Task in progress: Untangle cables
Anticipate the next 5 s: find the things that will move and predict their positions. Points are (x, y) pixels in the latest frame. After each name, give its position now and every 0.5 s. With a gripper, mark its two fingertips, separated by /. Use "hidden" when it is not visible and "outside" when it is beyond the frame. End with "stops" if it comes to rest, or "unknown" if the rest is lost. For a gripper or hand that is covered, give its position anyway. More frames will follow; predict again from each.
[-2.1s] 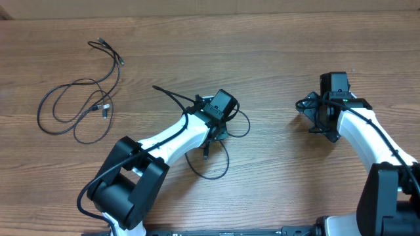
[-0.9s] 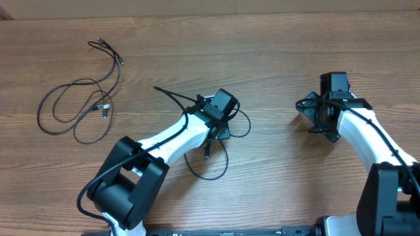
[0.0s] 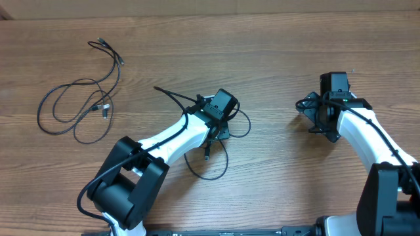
thin black USB cable: (215, 138) (215, 138) (186, 116) (158, 93) (115, 77) (87, 105) (91, 117) stops
robot's left gripper: (205, 132)/(220, 129) (201, 132)/(222, 128) (213, 133)/(214, 133) (204, 96)/(204, 96) (116, 73)/(116, 73) (90, 96)/(90, 96) (77, 109)/(102, 86) stops

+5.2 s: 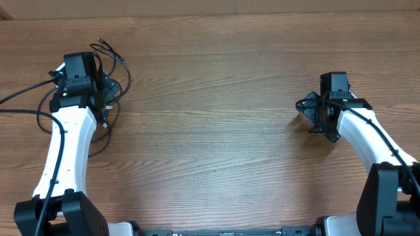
robot's left gripper: (77, 109)/(102, 86) (77, 110)/(102, 86) (67, 100)/(94, 73) (39, 108)/(68, 76) (57, 129)/(87, 100) (25, 99)/(50, 75) (38, 134)/(63, 118) (44, 140)/(69, 127) (50, 140)/(74, 128) (68, 143)/(90, 129) (74, 145)/(96, 129)

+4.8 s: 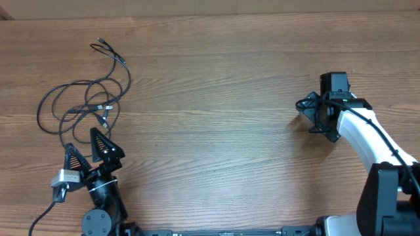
robot's left gripper: (70, 143)/(93, 129) (84, 152)/(105, 133) (85, 153)/(107, 134) (85, 153)/(107, 134) (85, 153)/(107, 134) (85, 153)/(107, 134) (83, 150)/(114, 134) stops

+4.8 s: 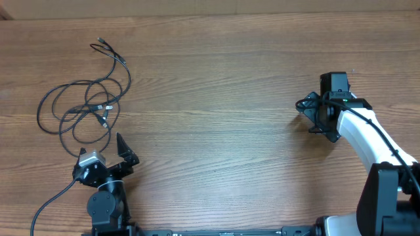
robot's right gripper: (306, 108)/(329, 129) (306, 108)/(329, 129) (306, 108)/(329, 129) (306, 109)/(329, 129) (306, 109)/(329, 129) (306, 108)/(329, 129) (308, 104)/(331, 126) (319, 89)/(342, 113) (332, 81)/(354, 106) (361, 88)/(382, 112) (364, 103)/(385, 126)

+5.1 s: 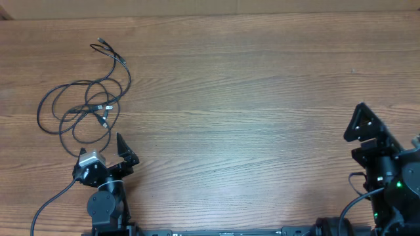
robot's right gripper: (360, 108)/(382, 131) (342, 144)/(367, 170) (340, 159)/(364, 183) (339, 164)/(361, 185) (342, 134)/(361, 150) (343, 122)/(360, 133) (329, 125)/(347, 137) (330, 125)/(347, 137) (319, 126)/(337, 135) (311, 128)/(341, 133) (305, 131)/(340, 131)

